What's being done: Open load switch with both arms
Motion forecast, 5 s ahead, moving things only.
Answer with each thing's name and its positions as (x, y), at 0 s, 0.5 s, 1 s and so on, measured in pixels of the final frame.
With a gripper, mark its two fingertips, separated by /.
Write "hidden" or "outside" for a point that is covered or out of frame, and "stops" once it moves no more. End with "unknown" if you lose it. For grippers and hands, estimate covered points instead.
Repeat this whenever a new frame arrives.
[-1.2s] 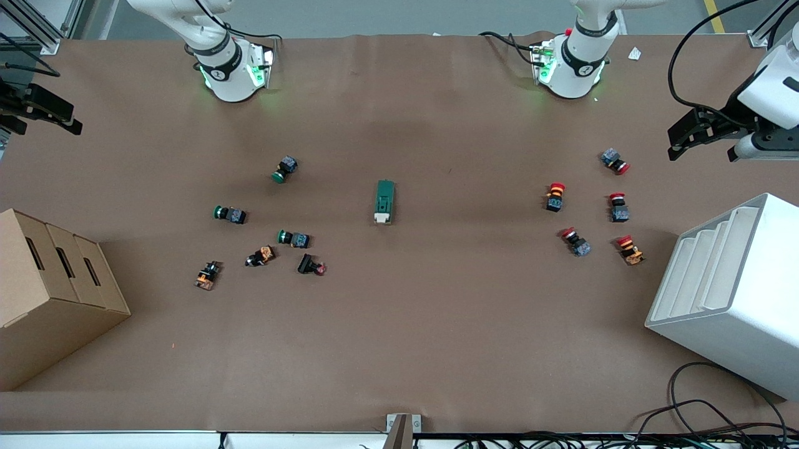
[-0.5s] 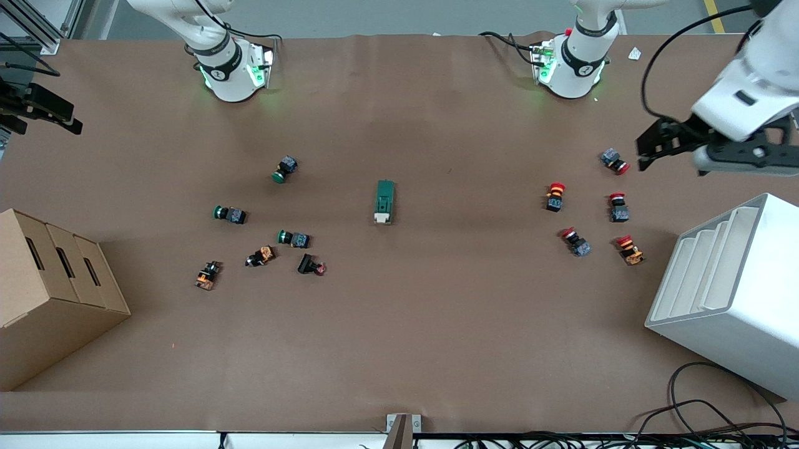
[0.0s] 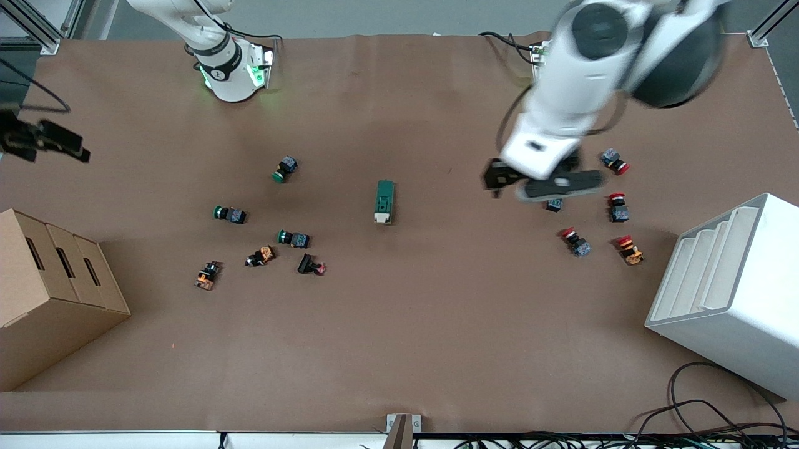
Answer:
robot's left gripper: (497, 194)/(542, 187) (408, 191)/(445, 179) (374, 188)/(406, 181) (373, 191)/(404, 189) stops
robot's right gripper: (38, 157)/(87, 157) (76, 205)/(120, 207) (181, 204)/(214, 226) (295, 214)/(313, 246) (357, 219)/(367, 251) (377, 193)/(387, 224) (370, 179)/(381, 209) (367, 167)/(377, 198) (366, 163)/(377, 193) (367, 164)/(378, 193) (308, 196)/(332, 223)

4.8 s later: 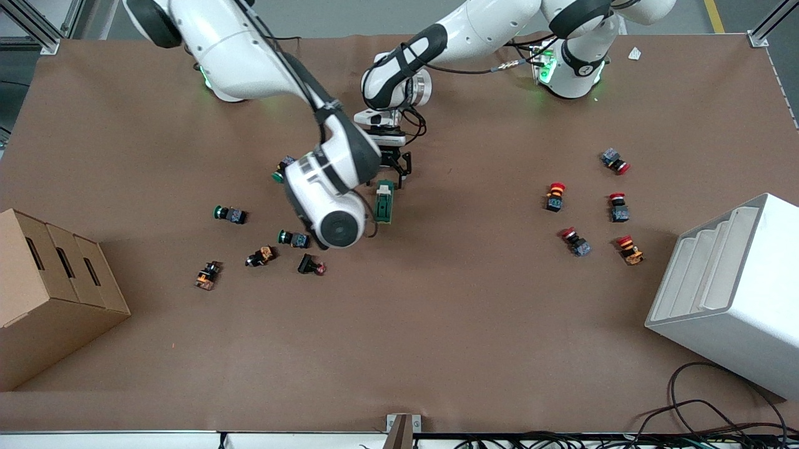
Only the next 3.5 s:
robot's left gripper: (369, 186)/(399, 188) (361, 191)/(392, 192) (357, 186)/(393, 181) (423, 205)/(465, 195) (520, 211)/(570, 201) (616, 189)/(671, 187) (640, 166)/(693, 168) (642, 161)/(695, 163)
robot's right gripper: (336, 181)/(354, 209) (242, 222)/(277, 241) (124, 242)/(166, 248) (67, 238)/(112, 240) (71, 234)/(117, 234) (79, 229)/(124, 229) (60, 211)/(107, 212) (54, 186)/(102, 187)

